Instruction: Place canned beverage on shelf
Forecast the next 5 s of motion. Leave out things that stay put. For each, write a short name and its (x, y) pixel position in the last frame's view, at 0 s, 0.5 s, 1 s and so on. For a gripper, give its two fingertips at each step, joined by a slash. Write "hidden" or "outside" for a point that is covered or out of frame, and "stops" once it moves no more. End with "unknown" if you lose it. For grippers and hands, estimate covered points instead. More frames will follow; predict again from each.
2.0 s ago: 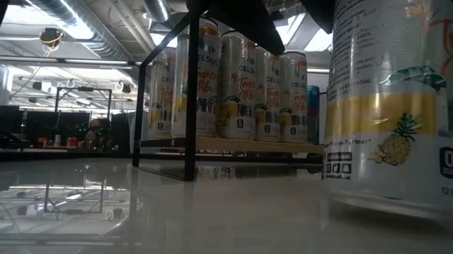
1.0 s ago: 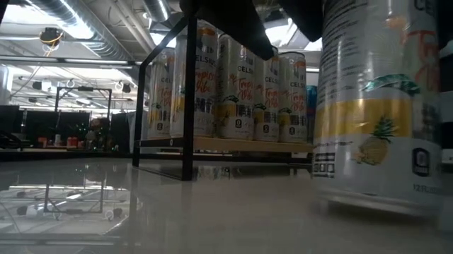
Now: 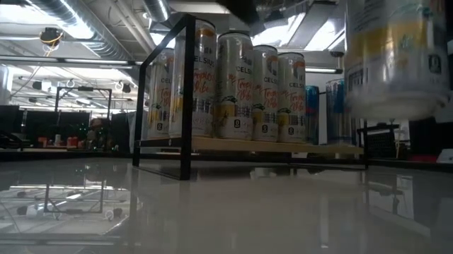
white Celsius can: (396, 25) (365, 20) (337, 62) (324, 77) (315, 83) (316, 97) (312, 101) (309, 101) stops
white Celsius can: (291, 97) (291, 97) (291, 97) (291, 97) (290, 97) (287, 97) (283, 97) (279, 98) stops
white Celsius can: (263, 93) (263, 93) (263, 93) (263, 93) (263, 93) (259, 93) (256, 94) (252, 94) stops
robot's left gripper: (255, 25)/outside outside outside outside outside outside outside outside outside outside outside
robot's right gripper: outside outside (325, 40)/(329, 50) (311, 53)/(318, 60) (302, 58)/(310, 66) (303, 73)/(310, 80) (301, 75)/(308, 83) (295, 78)/(304, 87) (296, 78)/(304, 88) (302, 57)/(309, 71) (314, 26)/(318, 45)

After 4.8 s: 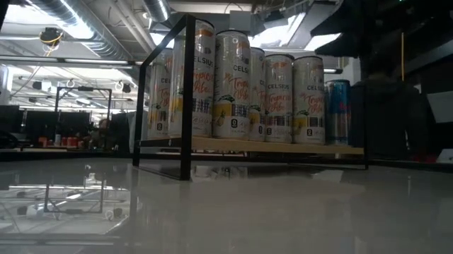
robot's right gripper: (309, 36)/(314, 54) (320, 13)/(321, 35) outside/(320, 6) outside/(321, 1) stops

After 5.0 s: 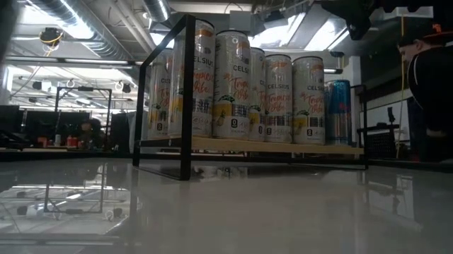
blue and silver Red Bull can: (2, 18) (112, 60) (361, 11) (366, 8) (350, 18) (348, 19) (368, 10) (326, 42) (249, 66) (201, 84) (203, 90)
robot's left gripper: outside (99, 40)/outside outside outside (308, 33)/(333, 2) (315, 16)/outside outside (297, 19)/outside (242, 33)/outside (194, 71)/(204, 36) (196, 73)/(208, 37)
robot's right gripper: outside/(322, 3) outside/(322, 5) outside/(324, 14) outside outside outside outside outside/(340, 1) outside/(340, 6) stops

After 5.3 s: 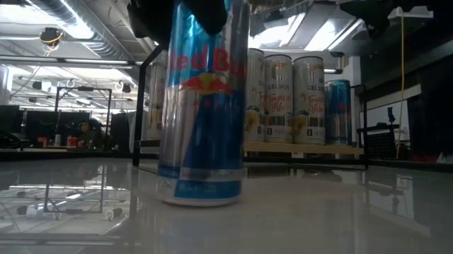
robot's left gripper: (201, 70)/(215, 30) (202, 70)/(220, 24) (212, 34)/outside outside outside outside outside (116, 31)/(99, 11) (107, 49)/(87, 31) (103, 69)/(82, 54) (103, 75)/(86, 59)
robot's right gripper: outside/(340, 6) outside/(340, 6) outside/(335, 12) outside/(328, 26) outside/(328, 26) outside/(326, 26) outside/(303, 14) outside/(288, 10) outside outside outside

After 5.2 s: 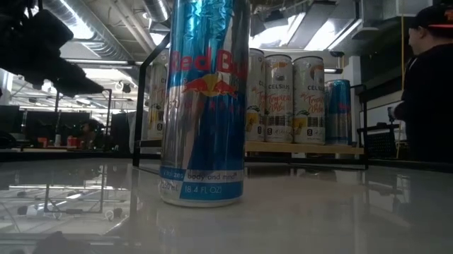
robot's left gripper: (102, 88)/(85, 75) (103, 86)/(83, 74) (113, 66)/(92, 55) (112, 71)/(93, 50) stops
robot's right gripper: outside outside outside outside outside outside outside outside outside outside/(230, 20) outside/(215, 48)

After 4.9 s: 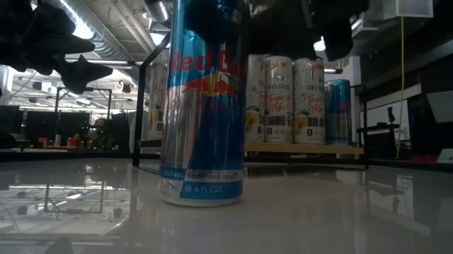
blue and silver Red Bull can: (206, 95) (206, 95) (206, 95) (208, 95) (223, 102) (264, 92) (322, 72) (380, 52) (407, 55) (412, 74) (417, 90)
robot's right gripper: outside/(217, 39) (146, 17)/(211, 65) (147, 16)/(212, 64) (151, 21)/(212, 65) (172, 36)/(210, 60) (203, 33)/(237, 52) (304, 29)/(320, 41) outside/(374, 8) (389, 12)/(392, 29) (390, 51)/(390, 64) (396, 56)/(393, 69)

